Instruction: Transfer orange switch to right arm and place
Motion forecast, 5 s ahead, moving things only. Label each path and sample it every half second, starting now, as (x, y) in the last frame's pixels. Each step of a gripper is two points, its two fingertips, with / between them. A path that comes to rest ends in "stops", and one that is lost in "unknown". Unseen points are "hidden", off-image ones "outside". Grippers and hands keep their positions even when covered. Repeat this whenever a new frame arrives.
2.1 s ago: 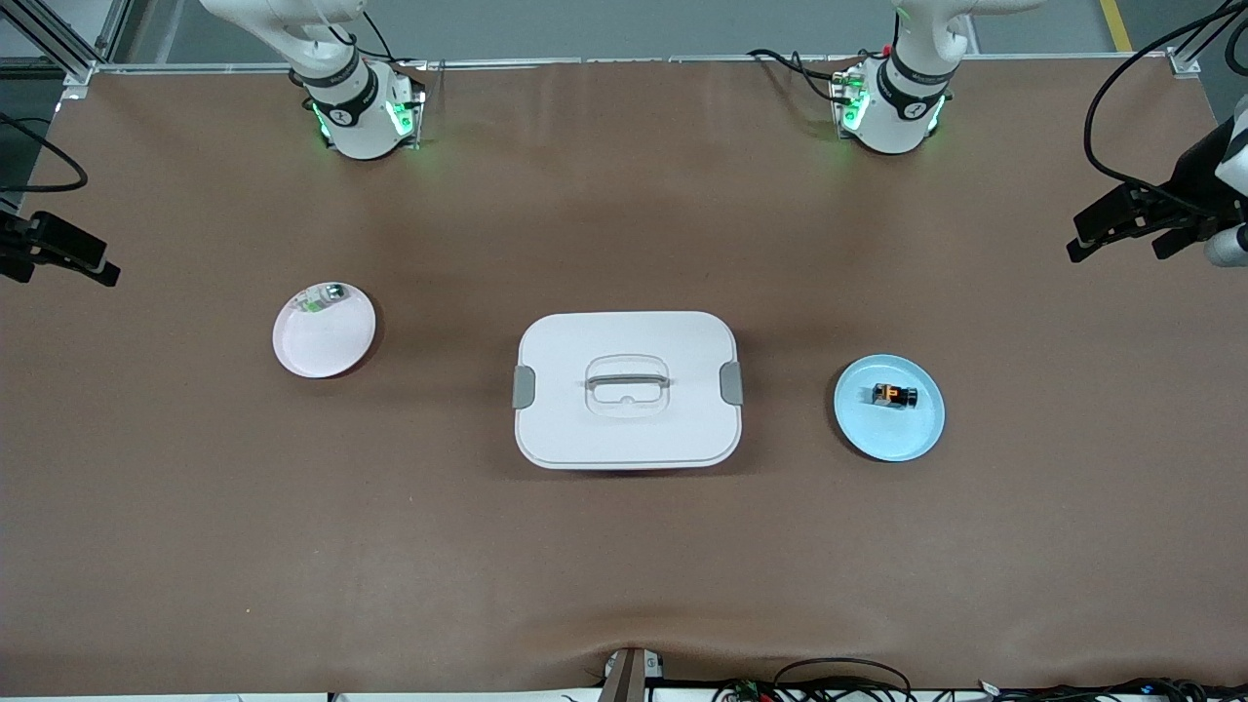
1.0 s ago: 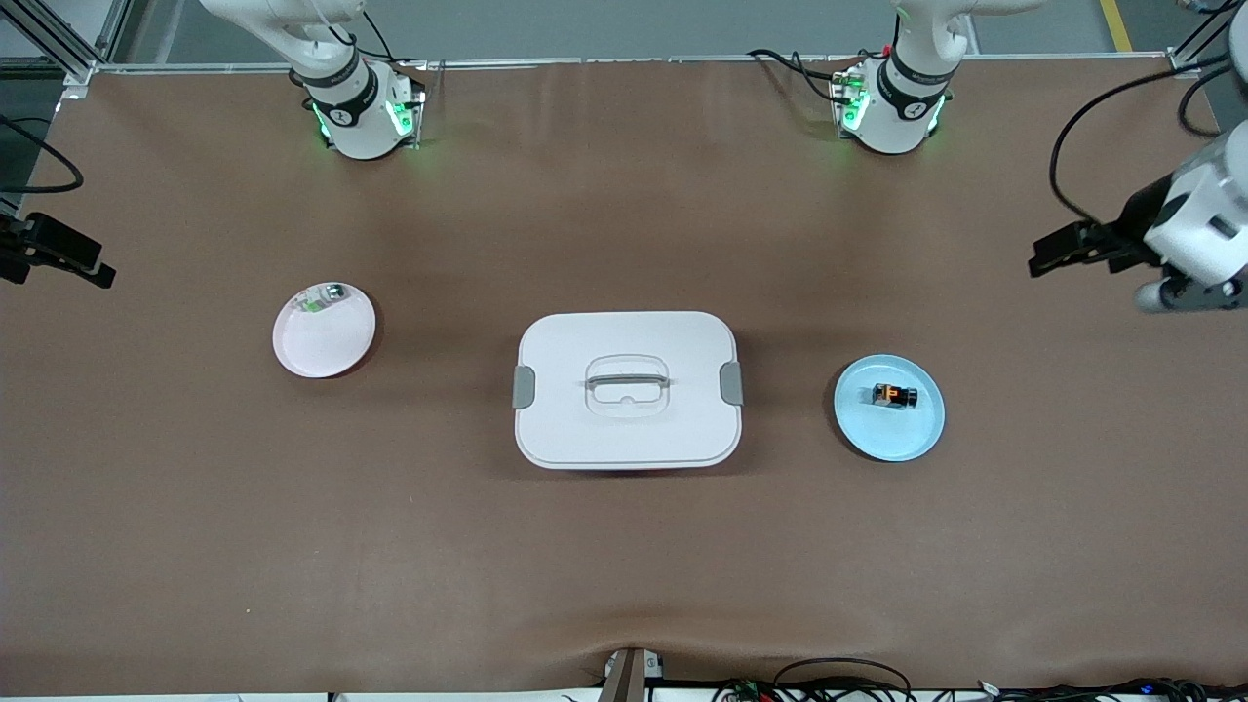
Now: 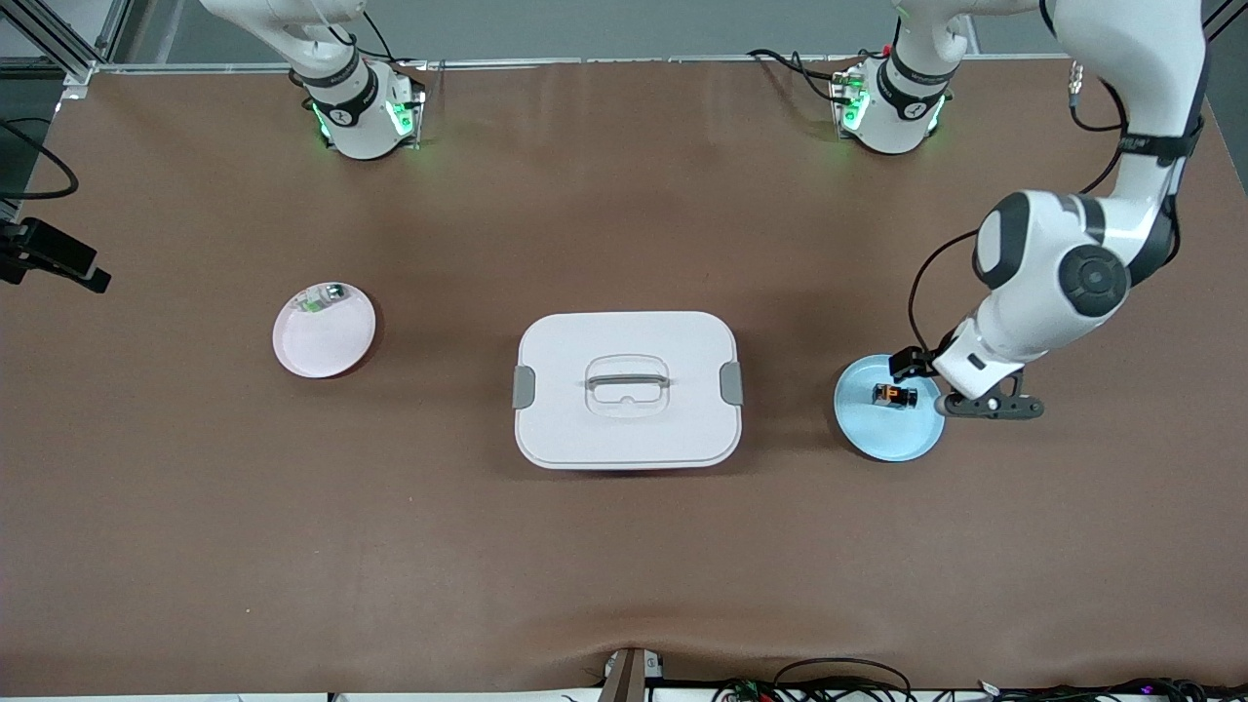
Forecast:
orange and black switch: (895, 396) hidden hidden hidden hidden hidden hidden hidden (856, 351) (770, 343) (661, 333)
robot's left gripper: (900, 378)/(956, 380) (876, 396)/(929, 403) (872, 396)/(926, 404) (866, 398)/(918, 405) (866, 396)/(918, 403) (873, 398)/(912, 403) (881, 404)/(921, 404) (880, 370)/(922, 360) (857, 368)/(887, 344) (767, 356)/(788, 320) (650, 362)/(659, 317)
robot's right gripper: (25, 277)/(104, 285) (24, 278)/(103, 286) (15, 278)/(98, 284) (14, 278)/(98, 283) (14, 278)/(97, 283) (18, 279)/(101, 284) (21, 279)/(103, 284) (21, 279)/(103, 285) (50, 283)/(127, 284) (124, 290)/(187, 289) (211, 324)/(264, 317)

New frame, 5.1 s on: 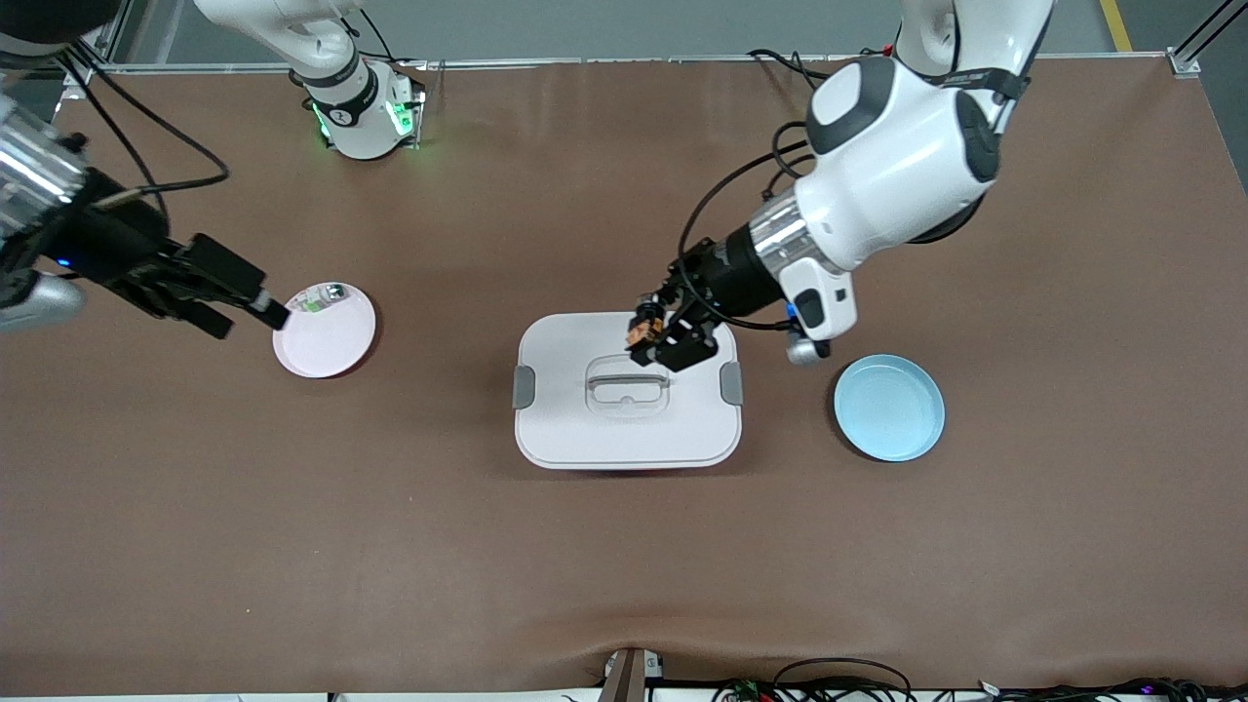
orange and black switch: (643, 331) (563, 276) (544, 257) stops
robot's left gripper: (637, 359)/(645, 313) (560, 300)/(570, 254) (538, 279)/(550, 234) stops
robot's right gripper: (229, 331)/(283, 323) (337, 334)/(388, 328) (395, 320)/(444, 315) (437, 270)/(488, 261) (505, 249)/(556, 237) (508, 253)/(560, 242) (509, 256)/(561, 243) (509, 260)/(562, 246) (510, 264)/(561, 251) (529, 263)/(564, 254) (540, 261)/(564, 254)

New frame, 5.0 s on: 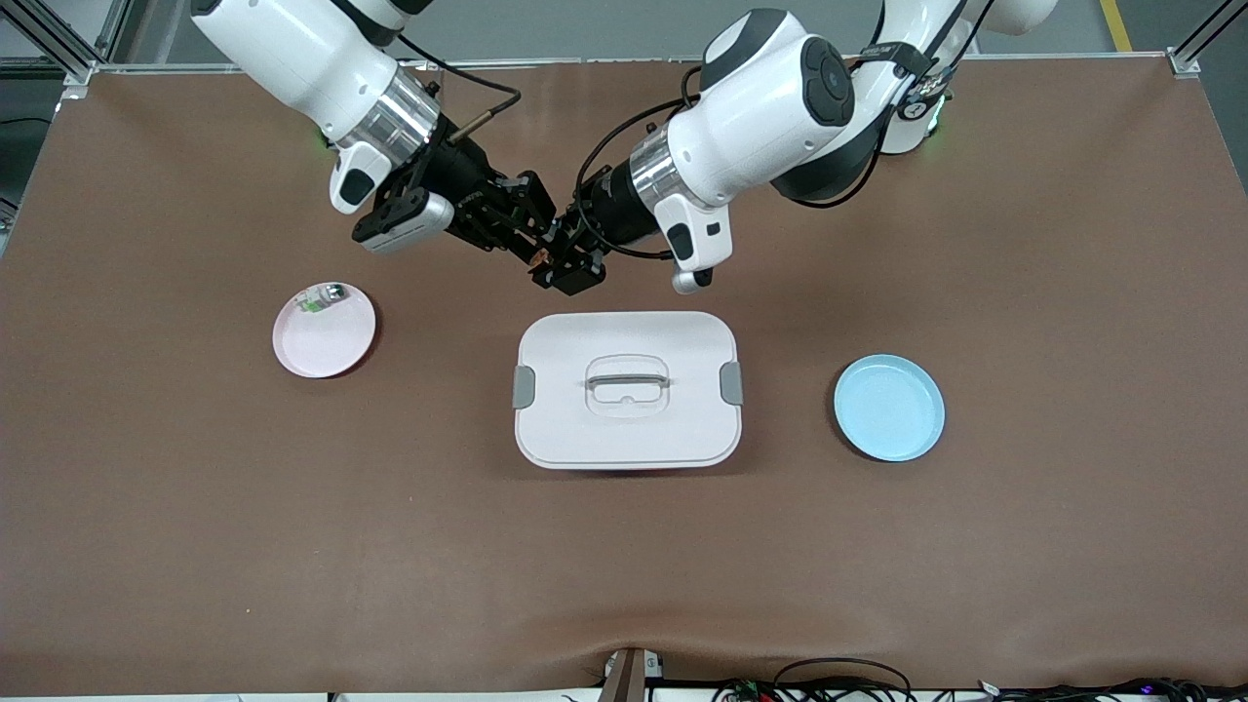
orange and black switch: (542, 255) (542, 255) (527, 257) (464, 263) (405, 262) (347, 272) (313, 285) (292, 295) (300, 302) (311, 314) (324, 329)
robot's left gripper: (538, 280)/(550, 236) (536, 282)/(552, 227) (537, 281)/(554, 222) (571, 303)/(594, 249) (697, 320)/(731, 267) (836, 314)/(876, 262) (973, 296)/(1029, 261) (1023, 271)/(1091, 260) (1037, 253)/(1109, 251) (1045, 243)/(1120, 240) (1084, 283)/(1164, 279)
robot's right gripper: (540, 261)/(564, 254) (541, 261)/(565, 254) (532, 265)/(558, 255) (454, 266)/(481, 253) (388, 272)/(410, 250) (331, 285)/(348, 260) (304, 297)/(318, 273) (286, 310)/(296, 288) (301, 313)/(309, 293) (303, 331)/(311, 312) (319, 342)/(326, 324)

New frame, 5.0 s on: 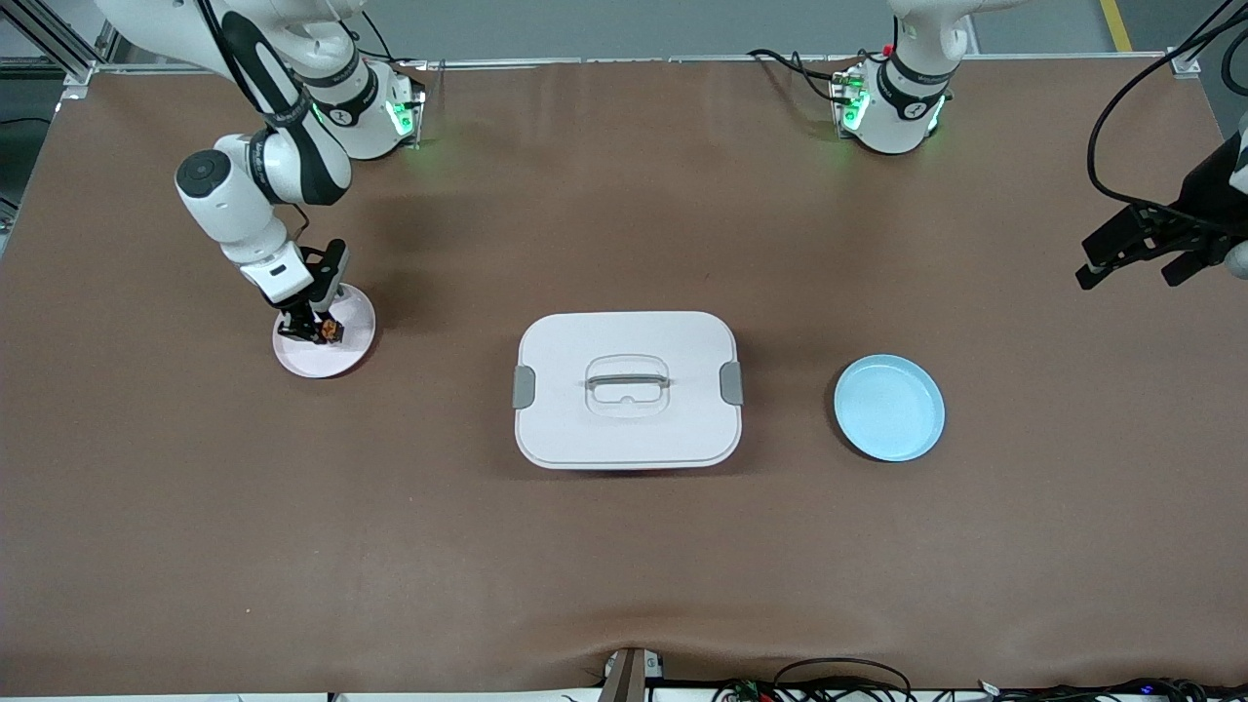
robot's right gripper: (319, 342)/(326, 324) (326, 344)/(332, 326) (327, 344)/(333, 326) (329, 346)/(335, 328) (321, 356)/(336, 322) (323, 356)/(338, 315) (309, 355)/(326, 309) (286, 341)/(311, 293) (194, 338)/(239, 290) (132, 327)/(196, 288) (91, 323)/(166, 300)

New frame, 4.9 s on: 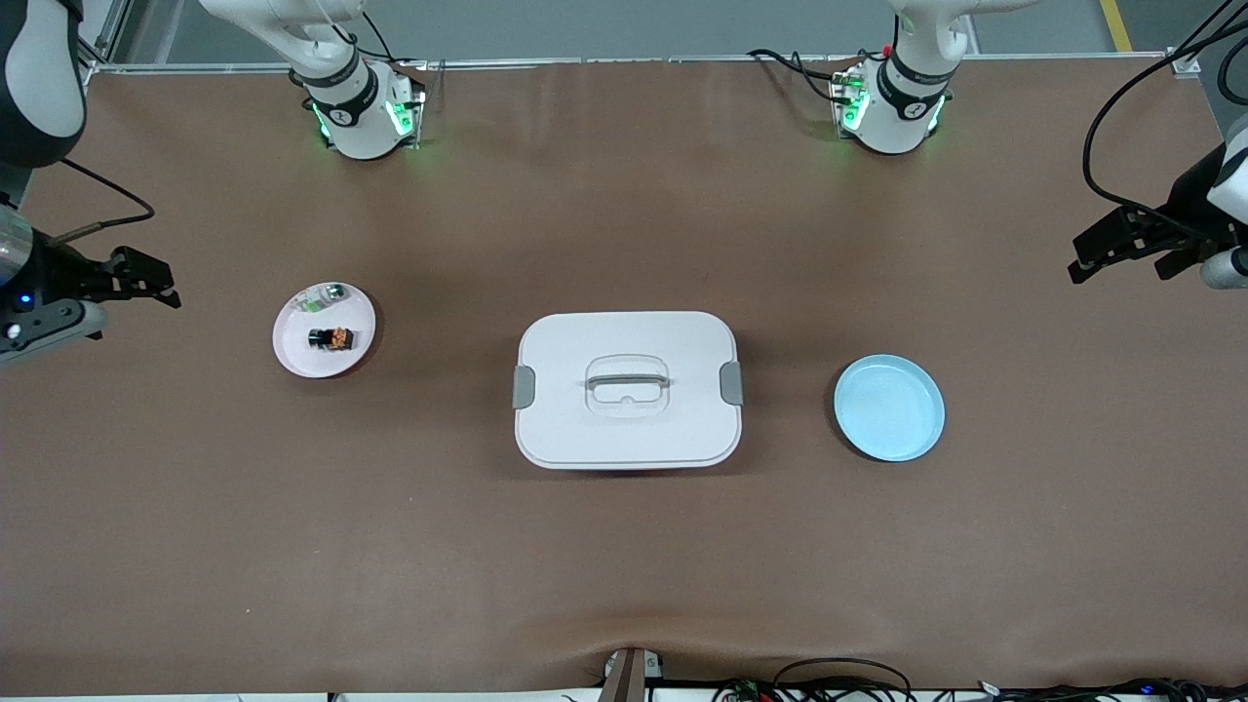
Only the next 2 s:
robot's right gripper: (102, 330)/(174, 302) (73, 309)/(150, 299) (52, 298)/(127, 291) (45, 300)/(120, 296) (56, 297)/(129, 298)

